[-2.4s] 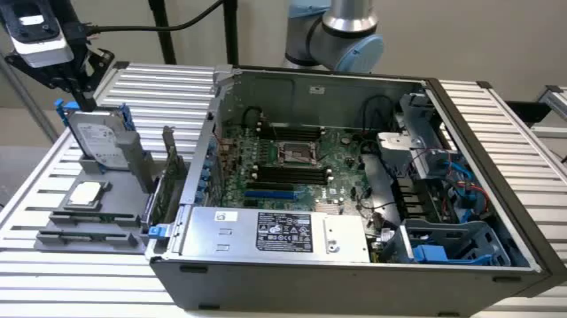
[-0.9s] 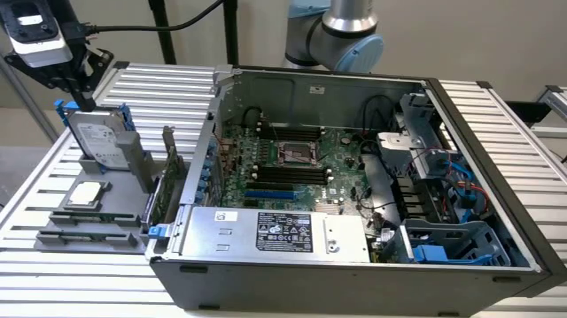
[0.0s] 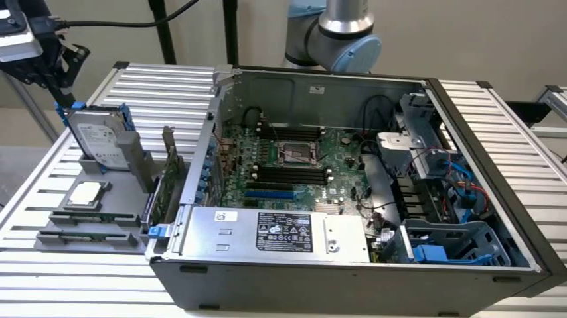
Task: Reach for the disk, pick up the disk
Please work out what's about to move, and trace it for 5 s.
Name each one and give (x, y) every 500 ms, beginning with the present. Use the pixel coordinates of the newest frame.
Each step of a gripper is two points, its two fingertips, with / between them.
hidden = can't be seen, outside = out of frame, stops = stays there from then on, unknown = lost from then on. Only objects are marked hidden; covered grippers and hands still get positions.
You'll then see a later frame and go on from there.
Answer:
gripper: (72, 107)/(72, 107) (66, 102)/(66, 102) (70, 94)/(69, 94) stops

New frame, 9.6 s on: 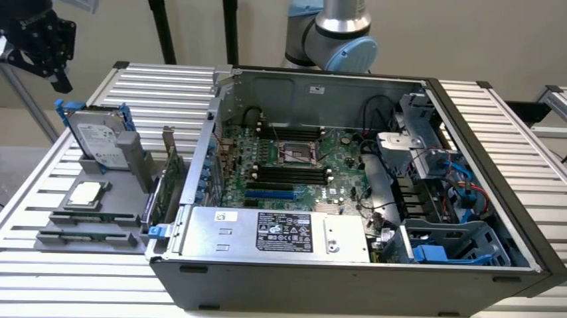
gripper: (67, 93)/(67, 93) (68, 94)/(68, 94) (69, 94)/(69, 95) (69, 95)/(69, 95) (70, 94)/(70, 95) (72, 91)/(67, 99) (76, 91)/(67, 106) (79, 94)/(69, 111) (82, 99)/(71, 115) (84, 103)/(74, 119) (86, 106)/(76, 123)

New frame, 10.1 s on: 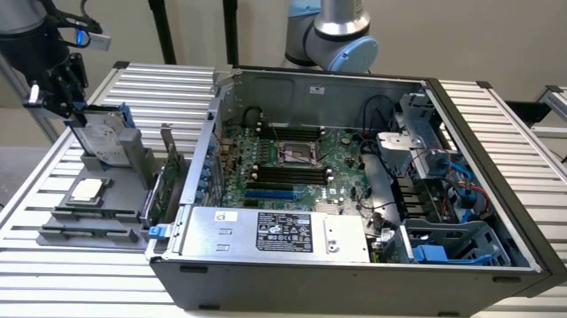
hard disk in blue caddy: (103, 135) (103, 135) (104, 134) (104, 134) (103, 134) (103, 134) (103, 134) (103, 134) (101, 131) (99, 124) (95, 114)
gripper: (87, 117)/(82, 127) (87, 117)/(82, 126) (87, 116)/(83, 126) (87, 116)/(83, 126) (87, 117)/(82, 127) (87, 118)/(82, 127) (87, 118)/(82, 127) (87, 118)/(82, 127) (85, 115)/(81, 124) (81, 107)/(76, 116) (75, 96)/(70, 105)

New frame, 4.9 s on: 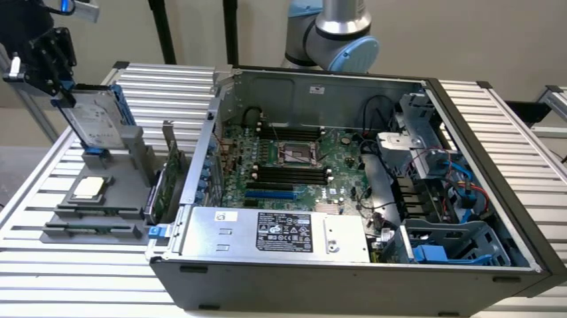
hard disk in blue caddy: (96, 117) (92, 105) (94, 94) (97, 83) (107, 72) (118, 60) (129, 49) (139, 37) (153, 31) (170, 29) (186, 27)
gripper: (76, 98)/(71, 107) (69, 84)/(64, 94) (69, 72)/(63, 82) (73, 59)/(67, 69) (81, 46)/(75, 55) (90, 31)/(85, 40) (100, 15)/(95, 24) outside/(106, 8) outside/(121, 1) outside outside

